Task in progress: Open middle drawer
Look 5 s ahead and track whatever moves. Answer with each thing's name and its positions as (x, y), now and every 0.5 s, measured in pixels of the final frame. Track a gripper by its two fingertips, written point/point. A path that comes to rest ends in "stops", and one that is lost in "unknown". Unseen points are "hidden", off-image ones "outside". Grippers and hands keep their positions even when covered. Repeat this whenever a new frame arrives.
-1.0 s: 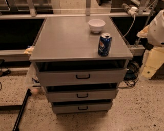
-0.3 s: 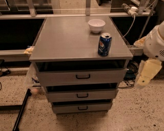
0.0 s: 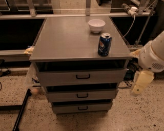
robot gripper: (130, 54)/(134, 94) (125, 65)/(129, 101) (123, 69)/(127, 105) (119, 74)/(123, 110) (115, 76)/(118, 111) (112, 78)/(114, 111) (106, 81)/(109, 113) (102, 85)/(105, 115) (99, 87)/(102, 115) (99, 87)/(101, 114) (98, 86)/(100, 112)

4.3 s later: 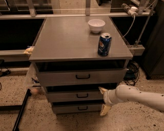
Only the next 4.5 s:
gray drawer with black handle: (82, 94) (82, 94) (82, 94) (82, 94) (82, 94) (82, 94) (82, 95) (82, 96) (83, 99) (83, 102)
robot gripper: (99, 87)/(102, 115) (98, 87)/(101, 113) (97, 86)/(100, 110) (97, 85)/(100, 109) (96, 86)/(99, 110) (98, 87)/(100, 110) (100, 89)/(102, 113) (101, 92)/(105, 116) (102, 96)/(107, 121) (104, 101)/(109, 128)

